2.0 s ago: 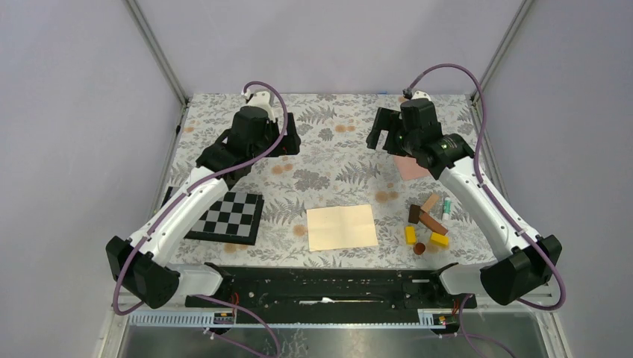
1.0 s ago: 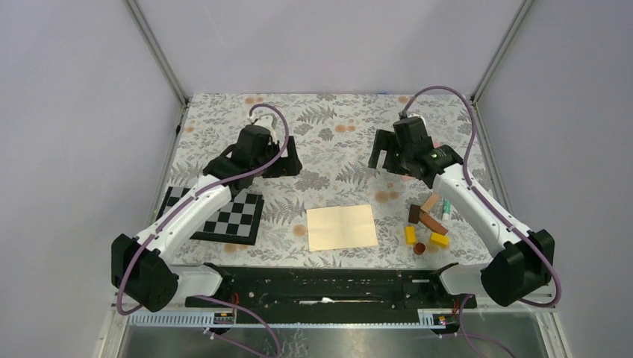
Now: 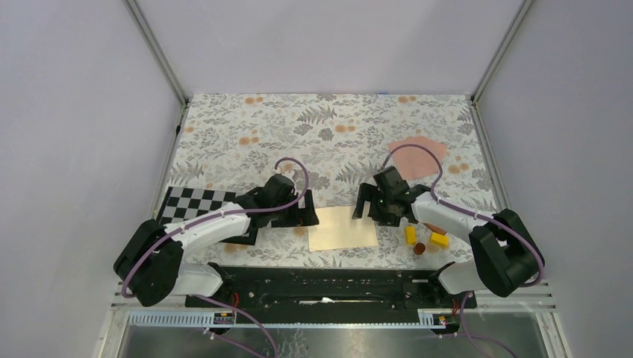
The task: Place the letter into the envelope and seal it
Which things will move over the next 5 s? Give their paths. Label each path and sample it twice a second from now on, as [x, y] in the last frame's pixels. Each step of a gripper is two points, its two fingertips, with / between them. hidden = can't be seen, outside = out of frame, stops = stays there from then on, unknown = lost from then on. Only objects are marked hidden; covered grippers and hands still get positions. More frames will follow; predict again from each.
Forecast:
cream paper letter: [341, 227] [337, 227] [329, 228] [327, 228] [327, 228] [325, 227] [325, 229] [325, 231] [330, 224] stops
robot's left gripper: [293, 223]/[318, 221] [302, 228]/[326, 225] [309, 225]/[332, 221] [292, 217]/[316, 214] [286, 229]/[311, 225] [293, 227]/[317, 223] [300, 227]/[322, 222] [309, 223]/[329, 217] [318, 218]/[334, 208] [325, 204]/[341, 193] [322, 206]/[342, 200]
robot's right gripper: [354, 217]/[378, 223] [348, 215]/[370, 223] [341, 215]/[362, 224] [341, 215]/[363, 224] [343, 220]/[367, 227] [332, 218]/[355, 225] [324, 216]/[346, 225] [323, 214]/[342, 226] [322, 203]/[335, 219] [330, 187]/[340, 206] [334, 195]/[349, 211]

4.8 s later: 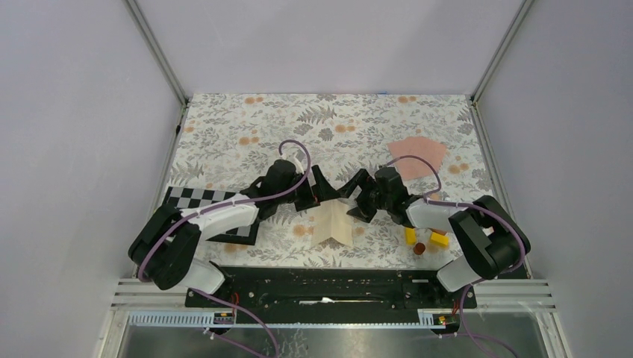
cream paper letter: [333, 222] [333, 222] [333, 222] [333, 222] [333, 222] [333, 220] [332, 210] [332, 200] [338, 191] [342, 184] [345, 178]
robot's left gripper: [321, 203]/[339, 195] [313, 210]/[337, 209] [314, 217]/[338, 219] [324, 223]/[341, 226] [333, 224]/[336, 224] [333, 212]/[333, 212] [334, 197]/[334, 197] [332, 182]/[332, 182] [333, 173]/[333, 173] [332, 163]/[332, 163] [333, 158]/[333, 158]
robot's right gripper: [333, 194]/[347, 211] [334, 195]/[349, 211] [339, 185]/[356, 199] [349, 203]/[368, 216] [344, 203]/[361, 216] [343, 189]/[360, 203] [344, 175]/[363, 189] [345, 190]/[364, 192] [349, 177]/[363, 175] [359, 159]/[358, 159] [365, 163]/[356, 165]

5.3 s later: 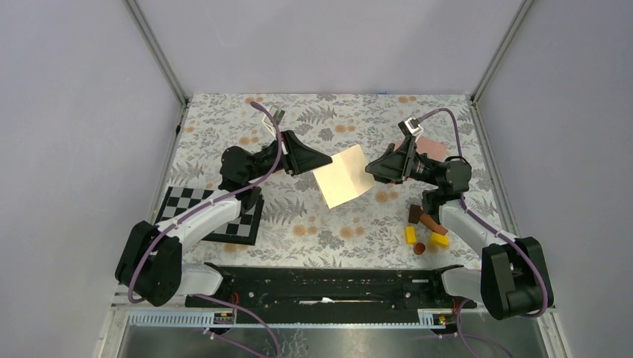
cream paper letter: [344, 177] [347, 176] [351, 172] [350, 158] [343, 156] [337, 155] [333, 154] stops
robot's left gripper: [332, 157]/[332, 157] [333, 156]/[333, 156] [332, 154]/[334, 153] [295, 144]/[313, 140] [302, 158]/[318, 149] [311, 159]/[325, 149] [314, 155]/[326, 146] [320, 150]/[325, 144] [323, 145]/[323, 144] [322, 148]/[322, 148] [326, 144]/[326, 144]
robot's right gripper: [365, 167]/[357, 170] [364, 167]/[360, 169] [361, 167]/[361, 167] [361, 147]/[361, 147] [346, 154]/[346, 154] [339, 150]/[339, 150] [334, 152]/[334, 152] [329, 153]/[329, 153] [328, 156]/[328, 156] [334, 155]/[347, 157] [337, 156]/[347, 156]

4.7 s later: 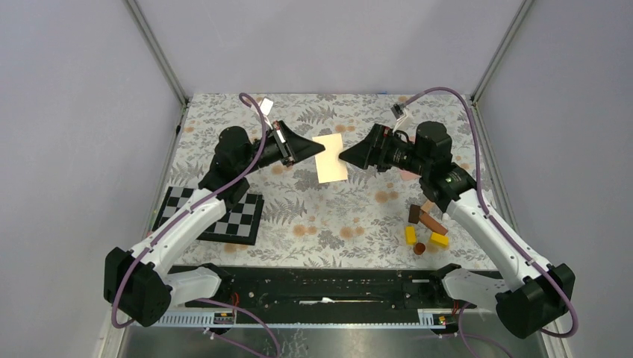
cream paper letter: [329, 158] [333, 155] [321, 162] [316, 163] stops
pink envelope: [416, 157] [416, 157] [416, 157] [416, 157] [414, 158] [401, 163] [373, 179] [367, 179] [362, 180] [352, 179] [350, 180]
robot's left gripper: [324, 145]/[324, 145] [327, 143]/[327, 143] [314, 152]/[314, 152] [310, 151]/[310, 151] stops
robot's right gripper: [340, 154]/[355, 156] [337, 158]/[345, 157] [388, 134]/[409, 146] [417, 146]/[435, 163] [405, 133]/[422, 149] [381, 141]/[400, 155] [342, 164]/[361, 179] [363, 154]/[385, 166] [368, 159]/[390, 169] [355, 183]/[377, 193] [327, 190]/[349, 199]

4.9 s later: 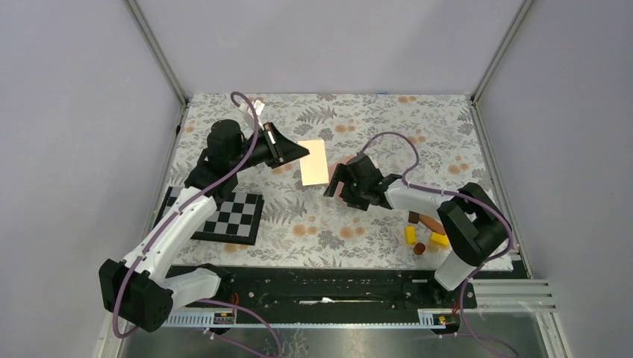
cream paper letter: [314, 162] [320, 151] [330, 151] [336, 152] [352, 146] [360, 156] [363, 168] [365, 177] [363, 181] [360, 185] [356, 184]
robot's left gripper: [308, 150]/[308, 150] [312, 138]/[312, 138] [324, 137]/[324, 137] [331, 139]/[331, 139] [331, 141]/[335, 136] [313, 165]/[329, 153] [316, 170]/[333, 156] [320, 171]/[338, 158] [324, 178]/[343, 167] [327, 184]/[346, 174] [327, 186]/[346, 175]
robot's right gripper: [326, 193]/[348, 203] [346, 148]/[363, 156] [338, 152]/[348, 152] [340, 152]/[343, 152] [350, 148]/[350, 148] [367, 160]/[367, 160] [366, 166]/[366, 166] [368, 179]/[368, 179] [367, 181]/[367, 181] [365, 186]/[365, 186] [359, 184]/[359, 184]

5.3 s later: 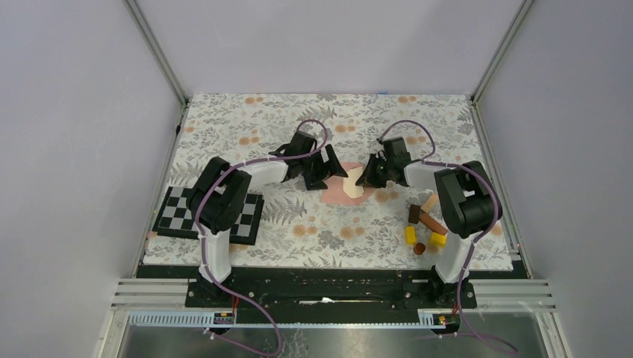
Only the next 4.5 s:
robot's left gripper: [328, 186]/[347, 175] [320, 182]/[339, 171] [324, 183]/[344, 174] [325, 184]/[344, 174] [325, 181]/[343, 172] [334, 177]/[338, 175] stops
robot's right gripper: [357, 183]/[357, 183] [355, 182]/[355, 182] [350, 181]/[350, 181] [344, 177]/[352, 180] [346, 175]/[357, 179] [349, 176]/[360, 180] [350, 175]/[363, 180] [361, 177]/[368, 179] [356, 177]/[359, 179] [359, 175]/[371, 179]

